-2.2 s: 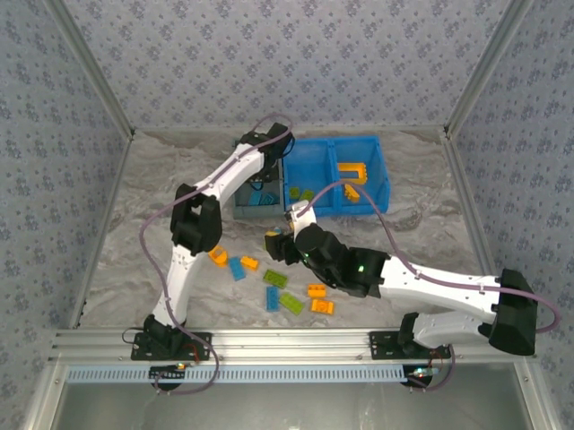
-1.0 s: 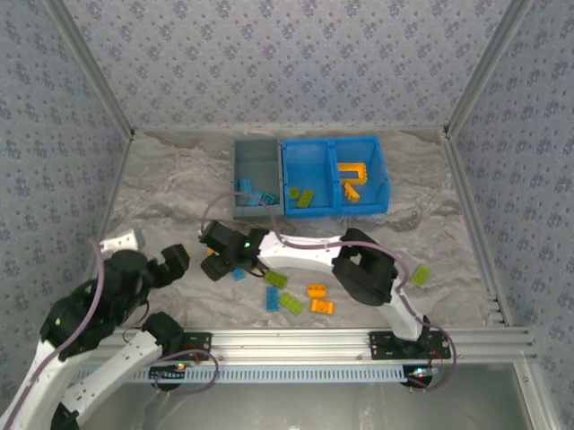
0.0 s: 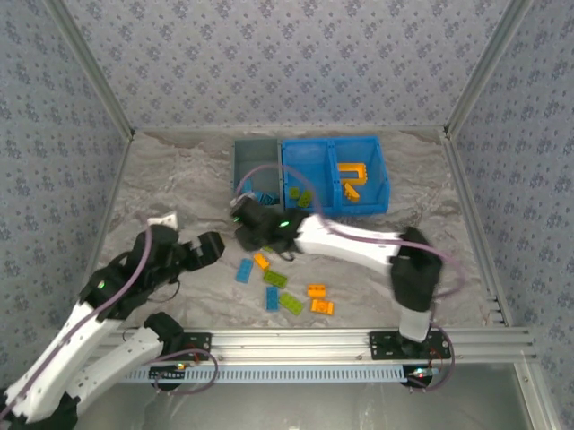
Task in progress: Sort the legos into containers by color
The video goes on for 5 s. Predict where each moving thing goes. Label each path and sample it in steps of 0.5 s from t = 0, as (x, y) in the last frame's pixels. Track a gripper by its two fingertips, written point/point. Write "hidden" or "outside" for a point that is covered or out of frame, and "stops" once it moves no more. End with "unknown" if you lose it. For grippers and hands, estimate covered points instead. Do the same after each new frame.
small green brick: (269, 245) hidden hidden hidden hidden hidden hidden hidden hidden hidden (317, 203)
robot's left gripper: (189, 250)/(219, 240) (283, 230)/(316, 238) (297, 233)/(330, 242) (287, 230)/(321, 239) (255, 239)/(287, 247) (249, 245)/(270, 253) (256, 244)/(273, 252) (260, 245)/(268, 249) (288, 196)/(297, 199) (310, 196)/(320, 198) (306, 191)/(324, 194)
robot's right gripper: (245, 235)/(256, 228) (356, 197)/(369, 199) (350, 192)/(361, 193) (348, 188)/(365, 190) (356, 174)/(375, 175) (325, 268)/(342, 262) (321, 262)/(340, 258) (321, 260)/(340, 256) (337, 225)/(359, 225) (351, 221)/(374, 222) (350, 221)/(374, 223)

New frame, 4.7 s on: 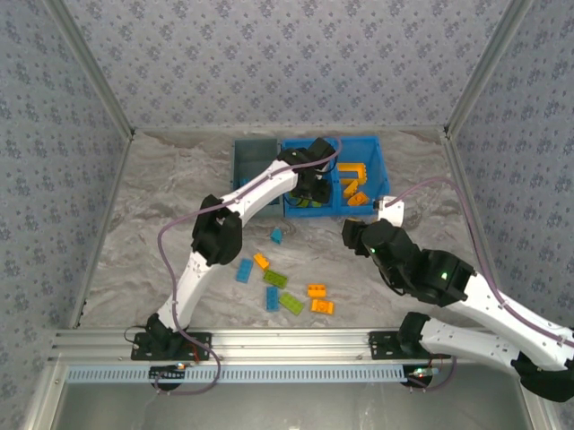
green rectangular brick: hidden hidden hidden hidden (421, 275) (421, 275) (399, 262) (339, 222) (311, 193) (317, 197) hidden
robot's left gripper: (307, 195)/(322, 198) (300, 178)/(320, 181) (268, 216)/(290, 219) (286, 231)/(307, 236) (275, 233)/(294, 234) (277, 230)/(294, 232) (267, 226)/(285, 228) (238, 220)/(260, 220) (242, 215)/(263, 214) (247, 232)/(267, 230) (245, 257)/(264, 251)
robot's right gripper: (351, 221)/(374, 222) (352, 222)/(376, 223) (366, 244)/(391, 249) (406, 260)/(426, 277) (419, 264)/(434, 285) (415, 263)/(427, 281) (399, 262)/(407, 268) (323, 211)/(332, 213) (306, 184)/(316, 185) (303, 182)/(321, 183) (301, 221)/(322, 215)

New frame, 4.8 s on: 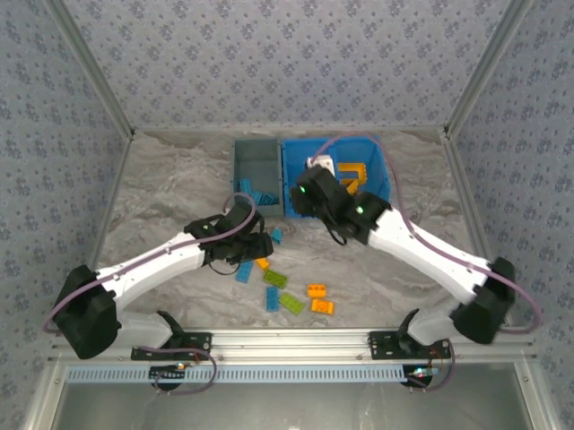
small blue brick: (276, 235) hidden hidden hidden hidden hidden hidden (254, 196) stops
robot's left gripper: (247, 254)/(266, 248) (255, 245)/(278, 244) (263, 239)/(285, 247) (274, 238)/(284, 242) (261, 213)/(272, 216) (257, 174)/(267, 173) (254, 181)/(271, 177) (231, 230)/(252, 225) (212, 214)/(237, 207) (210, 231)/(234, 224) (211, 243)/(233, 236)
robot's right gripper: (300, 193)/(321, 190) (305, 243)/(325, 236) (311, 250)/(332, 244) (319, 252)/(341, 247) (321, 246)/(344, 241) (320, 208)/(342, 208) (315, 201)/(338, 200) (312, 251)/(337, 244) (272, 258)/(294, 246) (266, 270)/(282, 260) (255, 259)/(268, 252)

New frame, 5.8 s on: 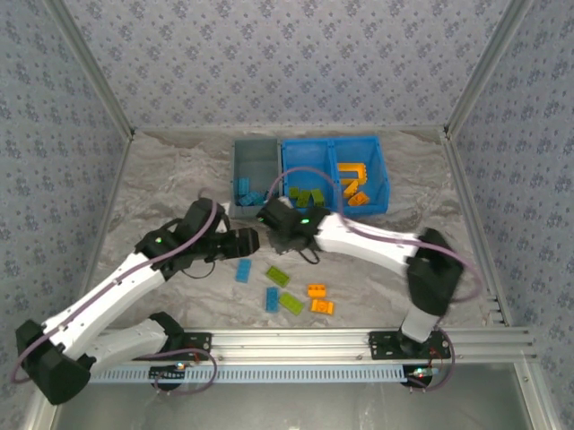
blue rectangular brick: (244, 271) (244, 271) (244, 271) (244, 271) (244, 271) hidden hidden hidden (261, 184) hidden (265, 181)
robot's left gripper: (234, 245)/(256, 241) (275, 242)/(297, 243) (296, 241)/(319, 244) (297, 233)/(323, 236) (227, 258)/(254, 254) (224, 270)/(249, 272) (237, 269)/(246, 270) (251, 203)/(260, 203) (252, 181)/(260, 180) (247, 182)/(267, 181) (215, 225)/(240, 220)
robot's right gripper: (280, 239)/(287, 236) (352, 196)/(359, 196) (363, 181)/(370, 182) (356, 177)/(372, 177) (317, 201)/(338, 195) (273, 297)/(289, 281) (275, 289)/(292, 276) (274, 255)/(296, 241) (271, 224)/(294, 214) (276, 254)/(296, 241) (261, 274)/(279, 260)

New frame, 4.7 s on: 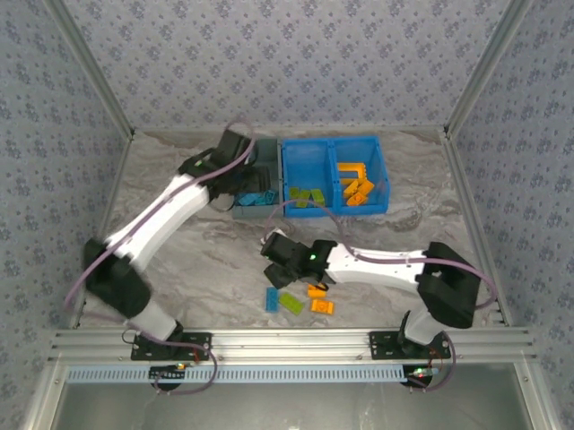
green rectangular brick: hidden (278, 276) (278, 276) (306, 219) (312, 183) (314, 178) stops
blue rectangular brick: (272, 299) (272, 299) (272, 299) (272, 299) (272, 299) (272, 299) (272, 299) (272, 299) (272, 299) (271, 299) (261, 233)
robot's left gripper: (239, 183)/(263, 181) (206, 242)/(230, 236) (210, 249)/(232, 244) (252, 246)/(273, 245) (288, 235)/(312, 239) (286, 241)/(311, 247) (265, 242)/(291, 248) (248, 275)/(276, 276) (257, 291)/(280, 290) (266, 293)/(276, 292) (259, 235)/(268, 234)
robot's right gripper: (275, 272)/(293, 257) (264, 278)/(280, 264) (272, 273)/(280, 266) (302, 219)/(311, 216) (310, 170)/(318, 168) (304, 176)/(319, 172) (307, 143)/(326, 140) (316, 243)/(335, 236) (315, 292)/(334, 284) (314, 290)/(333, 284) (303, 284)/(321, 273)

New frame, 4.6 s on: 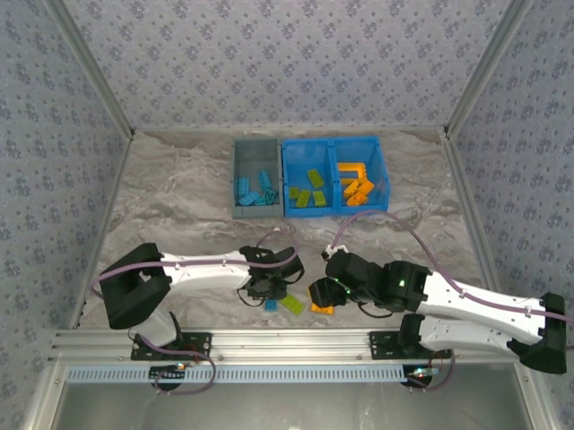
blue rectangular brick: (271, 299) (258, 217) (254, 176) stops
short orange brick: (316, 290) (316, 290) (316, 290) (316, 290) hidden hidden hidden hidden hidden hidden (370, 192)
robot's left gripper: (266, 291)/(275, 291) (253, 212)/(262, 210) (248, 170)/(256, 169) (250, 172)/(268, 170) (260, 186)/(288, 190) (264, 242)/(290, 251) (258, 254)/(283, 264) (284, 260)/(309, 270) (297, 258)/(323, 273) (308, 242)/(337, 261) (297, 245)/(328, 261)
robot's right gripper: (314, 291)/(333, 285) (292, 273)/(310, 261) (282, 250)/(303, 238) (307, 268)/(333, 263) (301, 287)/(329, 290) (307, 293)/(325, 295) (320, 274)/(337, 275) (366, 196)/(380, 203) (362, 191)/(373, 201) (362, 187)/(374, 200) (369, 163)/(383, 180)

